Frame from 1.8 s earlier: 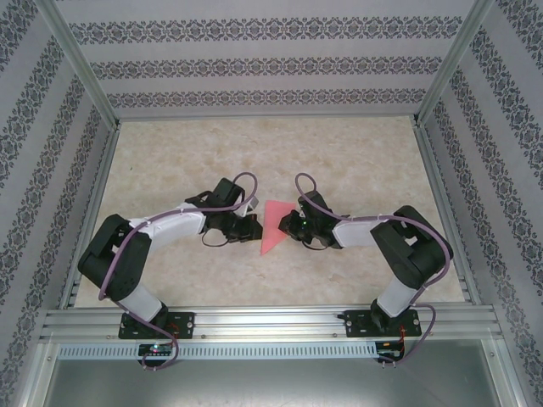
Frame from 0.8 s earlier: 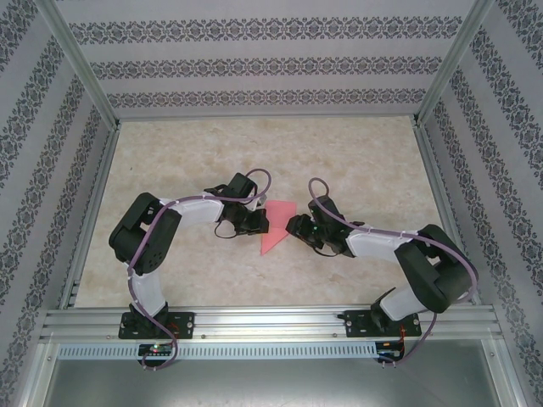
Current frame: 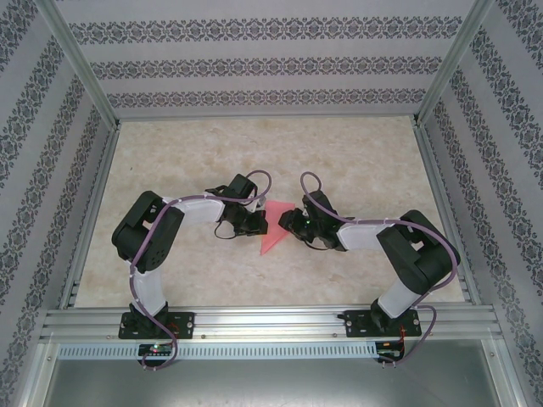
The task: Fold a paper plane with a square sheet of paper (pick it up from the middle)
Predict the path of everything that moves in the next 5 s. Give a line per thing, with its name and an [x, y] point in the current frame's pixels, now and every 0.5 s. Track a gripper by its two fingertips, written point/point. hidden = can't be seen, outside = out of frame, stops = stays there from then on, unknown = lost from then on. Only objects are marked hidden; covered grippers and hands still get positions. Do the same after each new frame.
robot's left gripper: [265, 233]/[266, 233] [259, 229]/[267, 229] [263, 245]/[273, 249] [260, 244]/[270, 249] [260, 244]/[267, 248] [261, 244]/[264, 246] [256, 241]/[267, 247] [259, 239]/[270, 245] [258, 241]/[265, 244] stops

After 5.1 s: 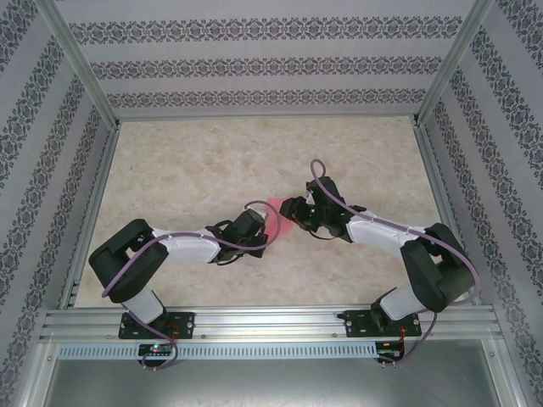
robot's right gripper: [280, 212]/[288, 218] [278, 218]/[281, 220] [266, 216]/[268, 218] [264, 216]/[267, 217] [269, 213]/[273, 215] [268, 211]/[271, 213] [268, 215]/[271, 217] [268, 217]/[271, 219] [267, 203]/[271, 205] [264, 215]/[267, 217] [264, 217]/[267, 219]

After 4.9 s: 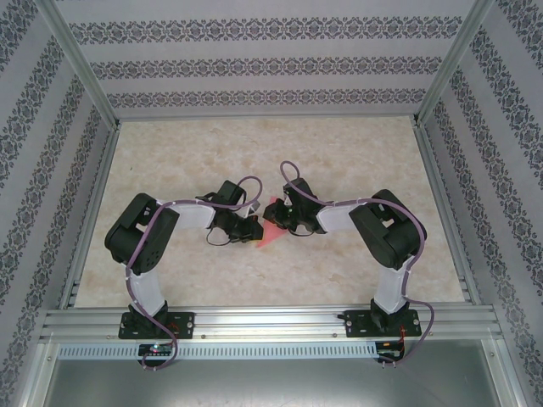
robot's left gripper: [262, 240]/[263, 240] [258, 246]/[260, 246] [255, 250]/[260, 248] [259, 237]/[263, 236] [264, 241]/[267, 239] [266, 245]/[270, 243] [263, 234]/[266, 232] [265, 239]/[268, 237] [265, 241]/[267, 241] stops
robot's right gripper: [264, 217]/[267, 219] [264, 218]/[266, 220] [264, 218]/[266, 220] [264, 218]/[266, 220] [264, 218]/[266, 220] [264, 218]/[266, 220] [264, 219]/[266, 220] [264, 219]/[266, 220] [264, 219]/[266, 220] [267, 219]/[269, 221] [274, 209]/[275, 209]

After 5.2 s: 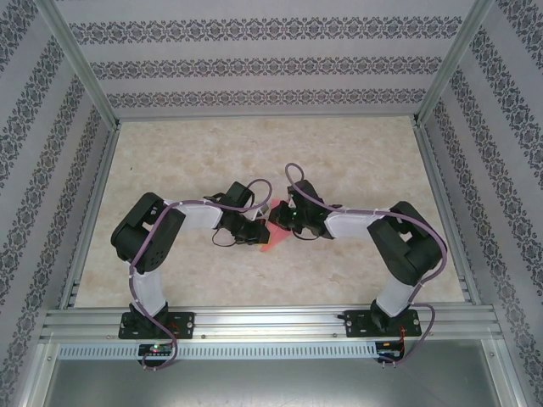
robot's left gripper: [268, 245]/[268, 245] [268, 245]/[268, 245] [267, 246]/[268, 246] [268, 245]/[268, 245] [268, 245]/[268, 245] [268, 245]/[269, 245] [268, 244]/[269, 244] [268, 235]/[270, 234] [273, 234]/[276, 231] [270, 242]/[273, 241] [269, 253]/[271, 253]
robot's right gripper: [269, 219]/[270, 219] [271, 224]/[273, 225] [276, 215]/[278, 216] [283, 204]/[285, 206] [295, 192]/[298, 194] [283, 196]/[283, 196] [276, 219]/[277, 219] stops

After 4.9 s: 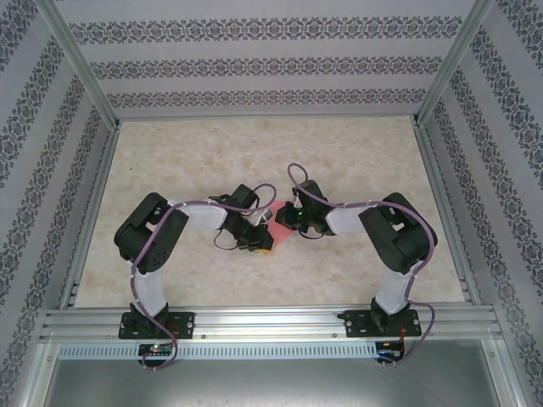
robot's left gripper: [269, 252]/[272, 252] [259, 265]/[262, 264] [275, 233]/[278, 232] [274, 239]/[276, 239] [274, 239]/[275, 239] [274, 239]/[274, 239] [273, 240]/[274, 240] [270, 242]/[272, 242] [260, 230]/[266, 229] [255, 232]/[263, 231] [255, 235]/[263, 234]
robot's right gripper: [277, 220]/[277, 220] [277, 220]/[277, 220] [277, 220]/[277, 220] [277, 219]/[278, 220] [278, 216]/[278, 216] [277, 217]/[277, 218] [290, 202]/[291, 203] [295, 189]/[298, 191] [288, 220]/[297, 225] [286, 225]/[295, 231] [284, 227]/[293, 234]

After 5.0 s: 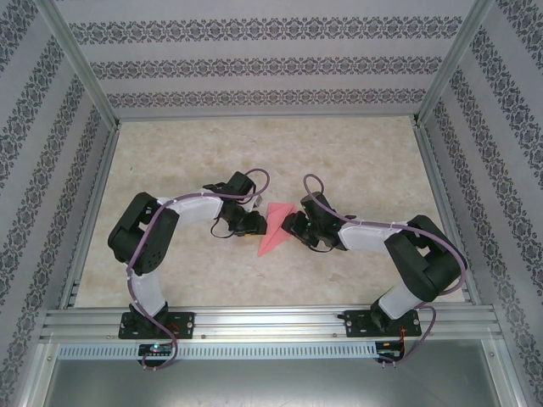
pink folded paper: [277, 225] [277, 225] [276, 224] [275, 223] [275, 221] [284, 219] [306, 229] [282, 235] [266, 237] stops
robot's left gripper: [255, 235]/[263, 234] [257, 235]/[264, 234] [257, 235]/[263, 234] [257, 235]/[262, 234] [257, 235]/[262, 234] [250, 228]/[257, 228] [218, 218]/[226, 216] [194, 216]/[205, 212] [213, 226]/[226, 222] [233, 238]/[245, 234] [234, 236]/[247, 232]
robot's right gripper: [284, 227]/[293, 234] [285, 226]/[293, 233] [278, 221]/[285, 228] [274, 221]/[281, 227] [270, 220]/[274, 223] [279, 213]/[280, 213] [305, 219]/[308, 219] [263, 234]/[274, 231] [274, 221]/[289, 225] [280, 237]/[282, 237] [269, 233]/[269, 234]

